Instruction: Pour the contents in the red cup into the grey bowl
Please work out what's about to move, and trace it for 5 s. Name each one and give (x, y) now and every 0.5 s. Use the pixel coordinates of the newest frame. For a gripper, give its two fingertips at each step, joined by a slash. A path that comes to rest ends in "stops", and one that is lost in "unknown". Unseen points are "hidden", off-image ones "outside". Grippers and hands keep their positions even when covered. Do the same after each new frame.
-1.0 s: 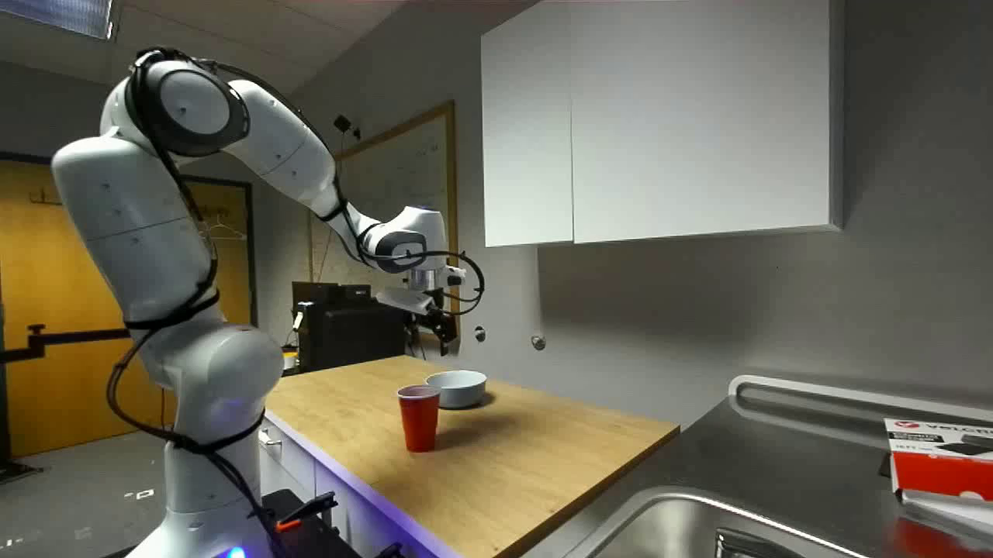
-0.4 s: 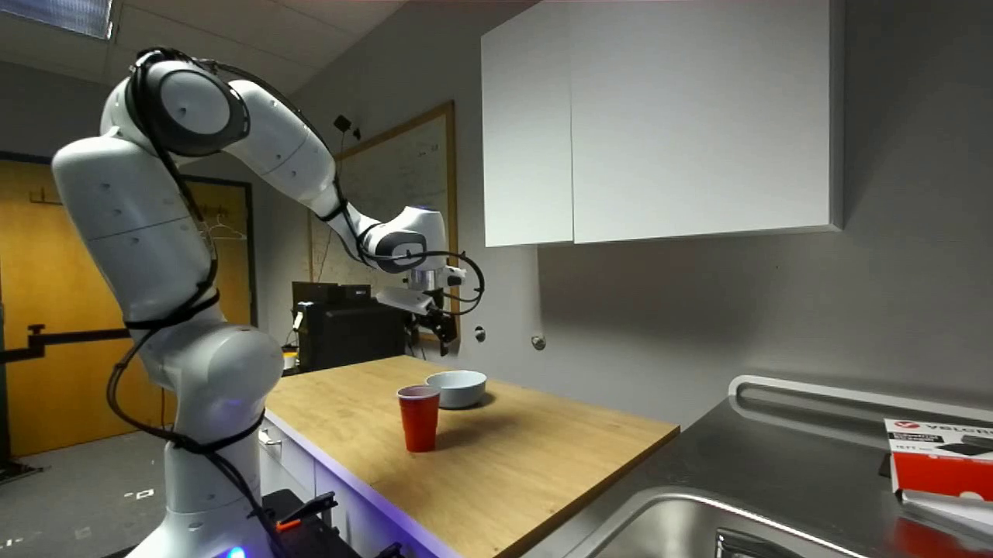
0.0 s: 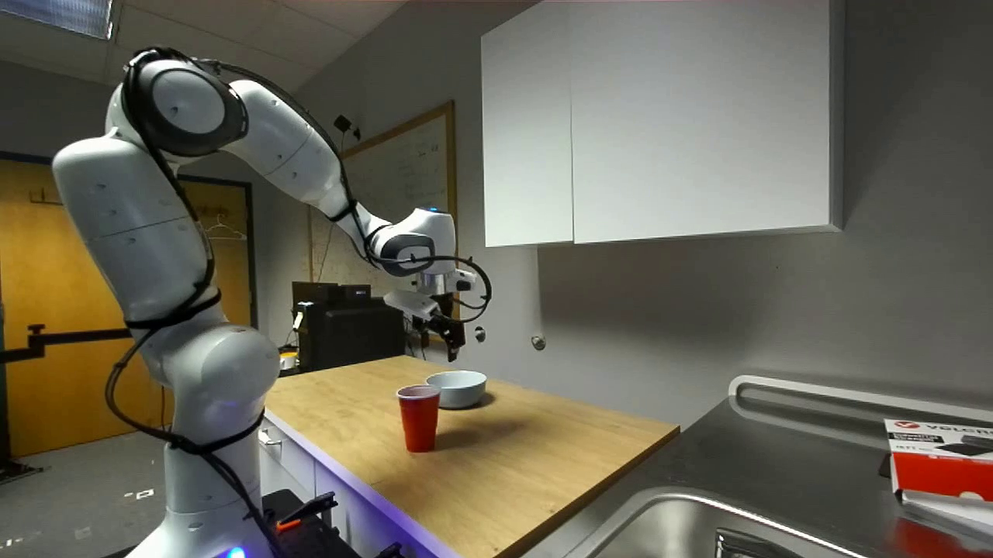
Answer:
red plastic cup: (419, 417) (419, 417) (419, 417) (421, 417) (422, 417) (426, 416) (440, 402) (458, 372) (467, 364) (474, 351) (481, 337)
gripper: (452, 360)/(426, 349) (461, 395)/(442, 375) (455, 419)/(442, 394) (444, 420)/(432, 394) (442, 419)/(432, 400) (437, 419)/(434, 414) (445, 398)/(444, 397) (464, 364)/(464, 363) (473, 354)/(473, 354) (475, 338)/(475, 339) (479, 326)/(479, 326)

